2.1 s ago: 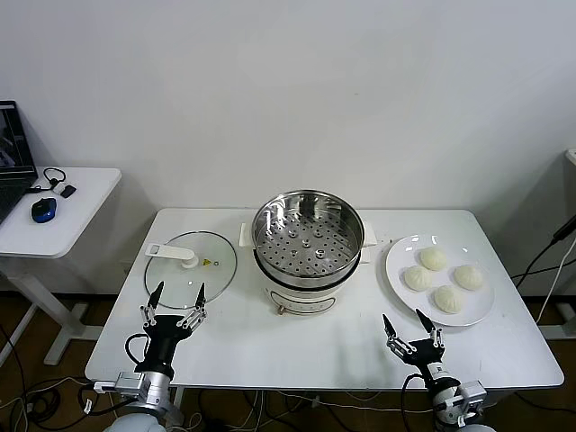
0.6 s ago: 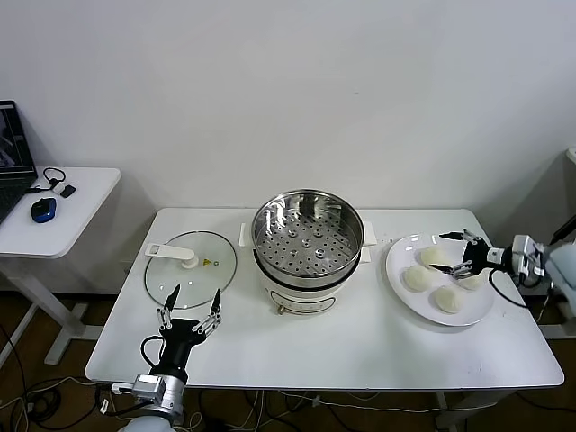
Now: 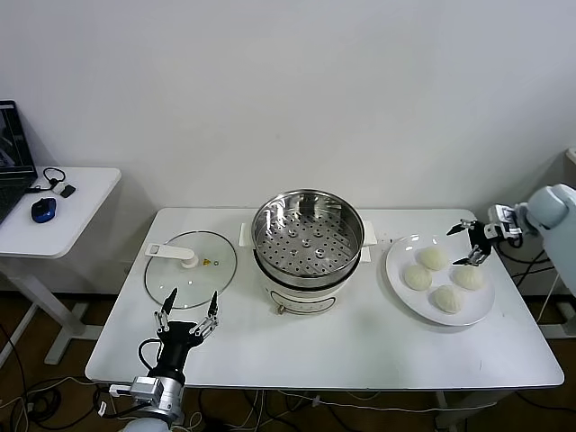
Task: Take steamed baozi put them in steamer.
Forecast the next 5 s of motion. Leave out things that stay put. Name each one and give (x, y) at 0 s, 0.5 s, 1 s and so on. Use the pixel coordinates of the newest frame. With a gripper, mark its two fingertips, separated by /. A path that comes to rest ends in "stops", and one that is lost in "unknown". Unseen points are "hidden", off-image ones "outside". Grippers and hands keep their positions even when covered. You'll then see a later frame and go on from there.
white baozi: (433, 258) (433, 258) (433, 258) (433, 258) (433, 258) (434, 252) (430, 228) (406, 204) (362, 199) (319, 195) (302, 206)
robot's left gripper: (176, 285)/(214, 288) (173, 287)/(212, 290) (173, 289)/(212, 291) (172, 291)/(211, 293) (171, 293)/(210, 295) (168, 294)/(207, 295) (170, 296)/(209, 297) (170, 295)/(209, 296) (166, 294)/(206, 294) (163, 291)/(203, 290) (162, 290)/(202, 289)
robot's right gripper: (443, 238)/(449, 267) (427, 242)/(438, 269) (422, 248)/(434, 274) (424, 249)/(435, 276) (426, 253)/(435, 275) (427, 248)/(436, 270) (423, 216)/(429, 238) (393, 183)/(403, 207) (342, 186)/(360, 207) (300, 196)/(322, 211) (289, 210)/(313, 221)

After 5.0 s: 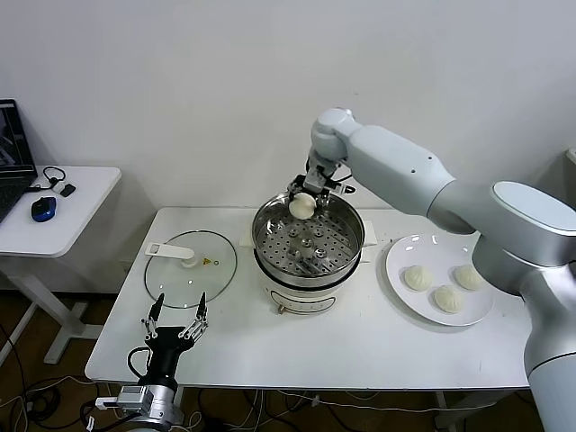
white baozi: (302, 206) (301, 216) stops
robot's left gripper: (162, 290)/(202, 289) (163, 291)/(203, 290) (164, 291)/(204, 290) (165, 292)/(205, 290) (173, 288)/(212, 288) stops
robot's right gripper: (289, 210)/(313, 221) (288, 218)/(311, 228) (286, 218)/(314, 229) (294, 210)/(323, 222) (349, 186)/(372, 210) (413, 209)/(423, 239) (418, 248)/(427, 277) (414, 262)/(422, 290) (411, 266)/(419, 293) (411, 271)/(417, 293) (410, 264)/(417, 285)

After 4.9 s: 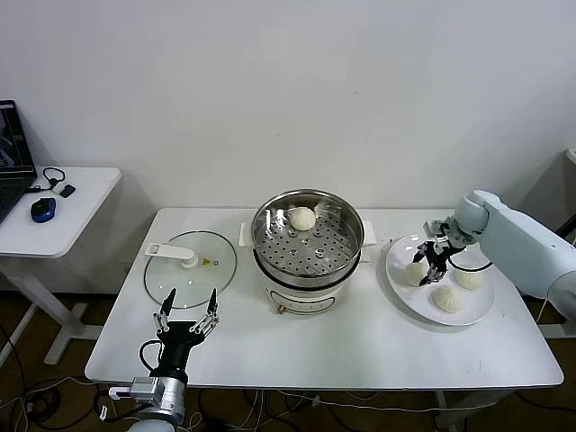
white baozi: (417, 274) (418, 245) (396, 210) (346, 198) (298, 218) (282, 235) (282, 237) (281, 240) stops
robot's left gripper: (174, 286)/(213, 285) (177, 287)/(216, 286) (181, 284)/(221, 285) (184, 281)/(223, 282) (183, 279)/(222, 280) (183, 281)/(223, 281) (185, 282)/(224, 282) (186, 282)/(225, 283) (190, 282)/(229, 283) (187, 281)/(226, 282) (185, 282)/(225, 283)
robot's right gripper: (411, 267)/(417, 288) (411, 238)/(418, 260) (388, 200)/(394, 223) (333, 191)/(339, 214) (286, 216)/(293, 238) (275, 231)/(281, 252) (273, 235)/(280, 258) (273, 229)/(282, 255) (312, 212)/(324, 240) (388, 213)/(400, 243) (428, 255)/(440, 287)

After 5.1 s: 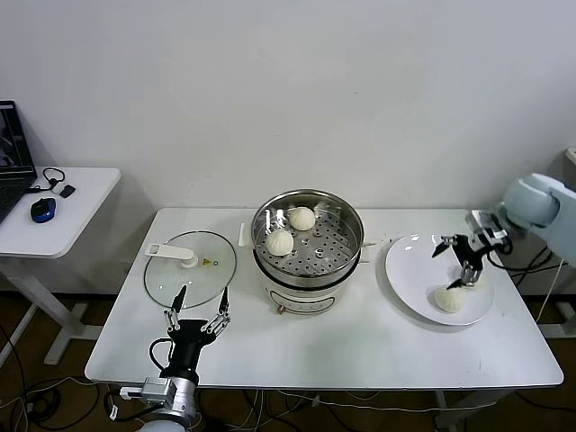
white baozi: (448, 299) (448, 299) (448, 299) (448, 298) (448, 297) (433, 271) (413, 238) (388, 213) (341, 213) (320, 236) (316, 253)
robot's right gripper: (431, 263)/(445, 295) (447, 280)/(462, 311) (443, 283)/(457, 313) (438, 287)/(451, 316) (438, 290)/(450, 315) (437, 285)/(448, 308) (411, 245)/(428, 268) (371, 206)/(395, 225) (323, 211)/(349, 225) (304, 243)/(331, 253) (302, 259)/(328, 268)

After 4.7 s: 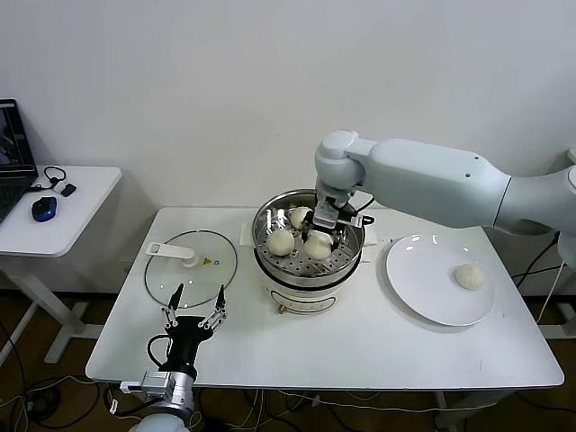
white baozi: (318, 246) (314, 258) stops
robot's right gripper: (304, 250)/(330, 259) (300, 263)/(327, 271) (297, 266)/(324, 272) (293, 266)/(326, 273) (297, 255)/(331, 263) (314, 222)/(347, 235) (387, 194)/(413, 220) (457, 217)/(472, 248) (477, 243)/(488, 273) (472, 259)/(483, 288) (463, 266)/(474, 295)

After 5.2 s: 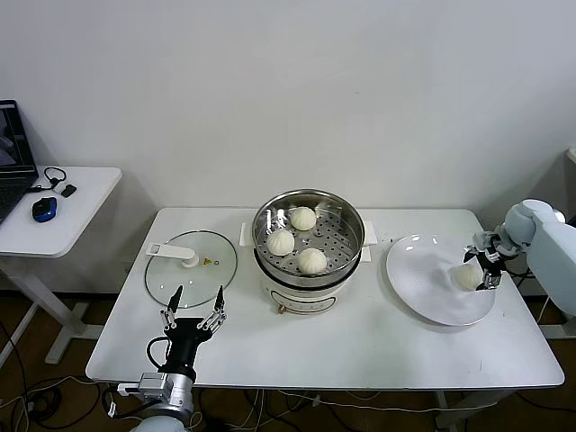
white baozi: (469, 276) (470, 276) (469, 272) (461, 249) (431, 211) (392, 199) (354, 206) (339, 221) (335, 232) (335, 238) (335, 239)
robot's right gripper: (462, 266)/(473, 294) (465, 269)/(475, 296) (465, 267)/(474, 291) (458, 249)/(468, 273) (429, 205)/(439, 229) (381, 177)/(390, 201) (346, 195)/(355, 217) (331, 216)/(340, 237) (332, 227)/(341, 249) (329, 228)/(341, 253) (326, 222)/(338, 248)

